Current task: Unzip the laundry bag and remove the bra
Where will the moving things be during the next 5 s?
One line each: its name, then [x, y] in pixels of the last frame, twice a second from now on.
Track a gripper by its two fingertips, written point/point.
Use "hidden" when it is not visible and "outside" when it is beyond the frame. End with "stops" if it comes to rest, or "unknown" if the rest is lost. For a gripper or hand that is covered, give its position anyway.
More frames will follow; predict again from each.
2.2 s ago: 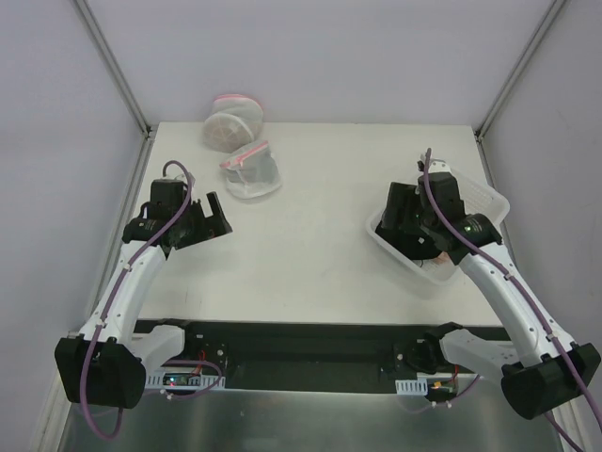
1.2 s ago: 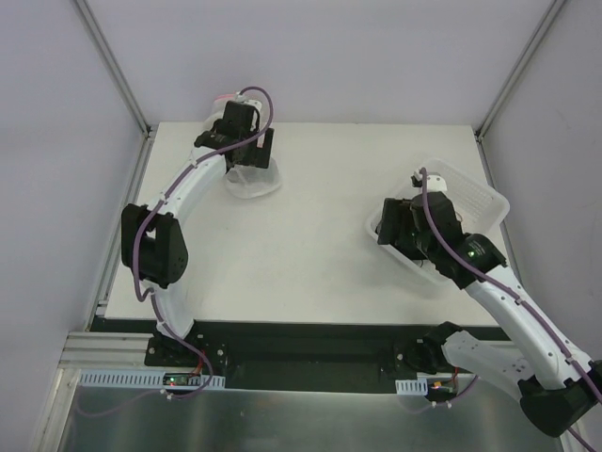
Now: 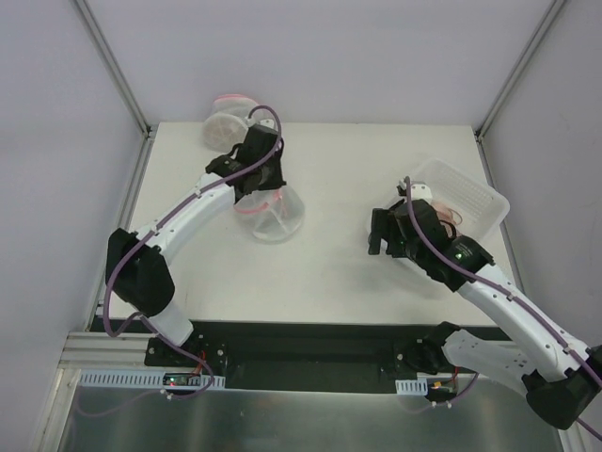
white mesh laundry bag with pink zipper: [270, 212] [282, 222] [282, 222] [283, 221] [284, 219] [285, 218] [286, 215] [282, 219] [281, 227] [285, 230] [290, 231]
robot's left gripper: [278, 180]/[279, 180] [274, 190]/[296, 194] [265, 225]/[281, 236] [270, 209]/[283, 220] [264, 202]/[280, 217] [265, 205]/[275, 213] [271, 209]/[271, 210] [262, 200]/[281, 213] [252, 209]/[269, 226] [261, 219]/[262, 219] [269, 213]/[269, 214]
robot's right gripper: [370, 239]/[404, 238] [366, 241]/[400, 240] [357, 243]/[391, 240] [357, 243]/[391, 240] [355, 245]/[389, 242] [353, 244]/[387, 240] [346, 240]/[380, 235] [348, 238]/[382, 233] [346, 239]/[380, 234] [343, 241]/[377, 236] [304, 228]/[326, 226]

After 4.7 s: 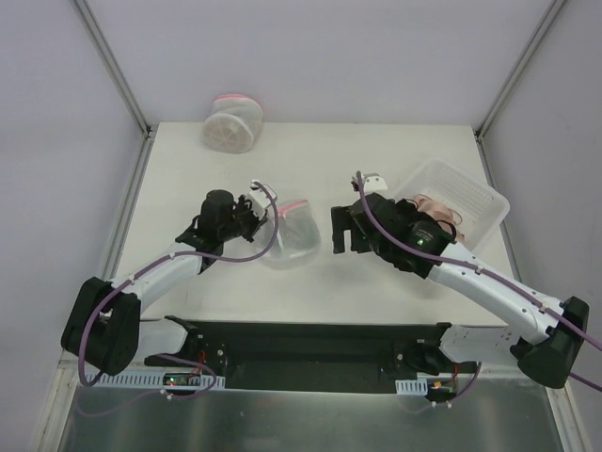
robot's right gripper: [334, 237]/[368, 231] [286, 235]/[298, 235] [275, 217]/[284, 219] [271, 212]/[278, 214] [268, 209]/[277, 211] [268, 207]/[276, 209] [278, 212]/[286, 214] [271, 211]/[278, 212] [274, 217]/[282, 218] [278, 216]/[278, 216] [307, 207]/[307, 207]

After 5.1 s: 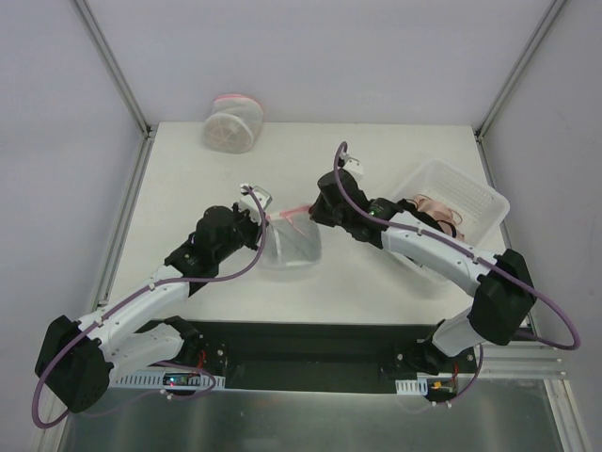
white mesh laundry bag with pink zipper: [291, 235] [300, 230] [299, 233] [306, 230] [313, 230] [314, 231] [316, 230] [317, 230] [320, 231] [313, 236] [309, 236]
black bra: hidden [301, 229] hidden hidden [312, 227] [314, 230] [317, 233] hidden hidden hidden hidden
robot's left gripper: [266, 219]/[267, 220] [258, 200]/[283, 217] [289, 191]/[305, 212] [308, 205]/[308, 205] [295, 211]/[295, 211] [289, 204]/[304, 226] [324, 202]/[336, 230] [326, 207]/[338, 232] [329, 214]/[329, 215] [308, 218]/[308, 219] [299, 214]/[299, 214]
robot's right gripper: [312, 209]/[312, 209] [314, 207]/[314, 207] [311, 209]/[311, 209] [315, 207]/[315, 207] [336, 197]/[336, 197] [340, 207]/[340, 207] [341, 207]/[341, 207] [340, 208]/[340, 208] [346, 207]/[346, 207] [341, 201]/[341, 201] [325, 186]/[340, 195]

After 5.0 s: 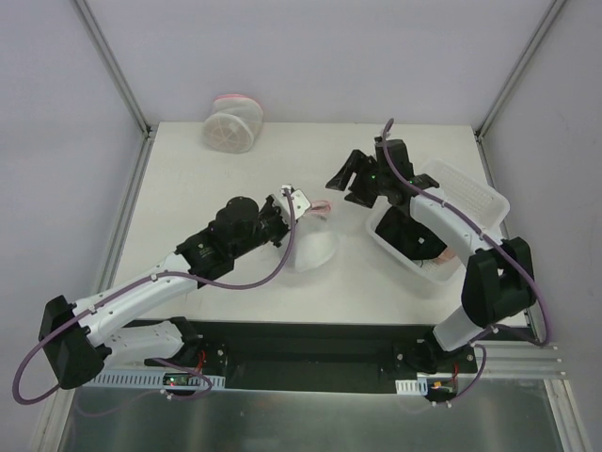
white mesh laundry bag with pink zipper: [309, 236] [303, 222] [334, 239] [340, 247] [352, 263] [352, 260] [351, 260] [350, 262] [330, 246] [327, 249] [326, 250]
black bra: hidden hidden hidden hidden hidden [358, 253] [358, 253] [356, 253] [342, 254] stops
robot's left gripper: [299, 213]/[300, 214] [300, 194]/[301, 195] [325, 217]/[330, 220] [323, 211]/[338, 221] [287, 202]/[308, 208] [324, 240]/[345, 256] [340, 246]/[361, 262] [339, 245]/[342, 248] [295, 210]/[296, 211] [297, 229]/[298, 229] [293, 231]/[293, 231]
robot's right gripper: [327, 185]/[345, 196] [388, 223]/[414, 236] [405, 241]/[432, 255] [375, 237]/[403, 246] [333, 221]/[360, 225] [393, 234]/[422, 245] [398, 240]/[429, 251] [391, 239]/[421, 250] [336, 223]/[362, 227] [309, 239]/[323, 238] [331, 230]/[347, 231]

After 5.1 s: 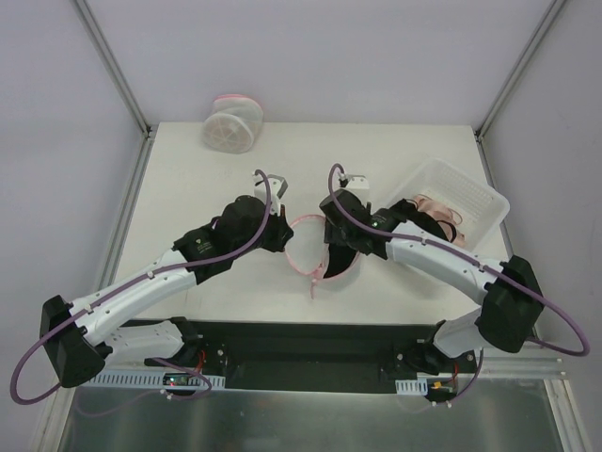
black bra: [340, 253] [336, 249] [334, 242] [361, 221] [429, 182] [447, 187] [443, 194] [438, 200] stops
robot's left gripper: [292, 231]/[293, 231] [288, 230]/[289, 230] [276, 224]/[277, 224] [277, 225]/[278, 226] [279, 231]/[280, 231] stops
robot's right gripper: [331, 232]/[350, 233] [339, 241]/[339, 241] [317, 225]/[317, 225] [372, 190]/[372, 190] [433, 152]/[433, 152] [472, 148]/[472, 148] [435, 184]/[448, 193] [422, 167]/[444, 178] [326, 218]/[335, 217] [316, 241]/[329, 239] [320, 250]/[336, 248]

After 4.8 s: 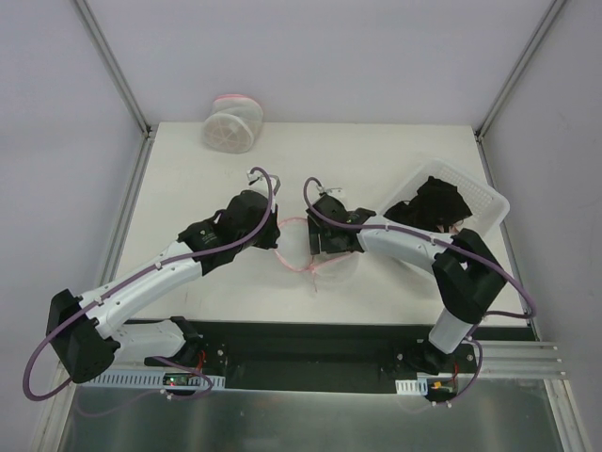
white mesh laundry bag with pink zipper: [319, 251] [317, 251] [320, 247] [317, 249] [318, 249] [315, 249] [318, 249] [324, 247] [327, 247] [313, 251] [293, 233]
white satin bra: [332, 255] [333, 255] [341, 250] [334, 256] [334, 252] [330, 252] [333, 245] [331, 228] [327, 195] [361, 180] [415, 181]
robot's left gripper: [278, 231]/[279, 231] [276, 232]/[277, 233] [272, 231]/[273, 231] [271, 231]/[272, 231] [271, 231]/[272, 231] [270, 232]/[271, 232] [271, 233]/[271, 233] [272, 235]/[273, 236] [273, 237]/[274, 237] [275, 238]/[276, 239] [258, 215]/[259, 215]
robot's right gripper: [318, 248]/[343, 245] [329, 245]/[329, 245] [335, 228]/[335, 228] [327, 251]/[333, 250] [332, 235]/[342, 234] [332, 241]/[332, 241] [333, 215]/[333, 215] [333, 212]/[333, 212] [341, 175]/[341, 175] [386, 138]/[386, 138] [448, 145]/[448, 145]

